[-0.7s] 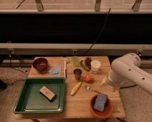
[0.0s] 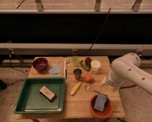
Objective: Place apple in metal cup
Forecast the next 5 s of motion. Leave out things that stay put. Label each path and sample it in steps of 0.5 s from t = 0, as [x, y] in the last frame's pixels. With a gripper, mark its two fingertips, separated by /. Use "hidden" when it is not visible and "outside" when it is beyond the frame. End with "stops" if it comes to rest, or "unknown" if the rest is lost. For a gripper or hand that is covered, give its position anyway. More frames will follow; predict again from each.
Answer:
robot's right gripper: [114, 93]/[100, 88] [114, 93]/[100, 88] [114, 93]/[100, 88] [114, 93]/[100, 88] [109, 91]/[96, 87] [99, 85]/[88, 84] [100, 81]/[85, 79] [100, 81]/[85, 79] [98, 82]/[83, 80] [95, 82]/[83, 81] [91, 81]/[87, 81]

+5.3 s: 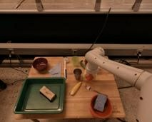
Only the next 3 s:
red-orange apple: [89, 76] [87, 73] [82, 72] [80, 71] [79, 71] [78, 71] [78, 71]
robot's right gripper: [89, 80]/[88, 80] [87, 76]/[86, 76] [81, 75]/[80, 75] [79, 74]/[77, 74] [84, 73]/[72, 73] stops

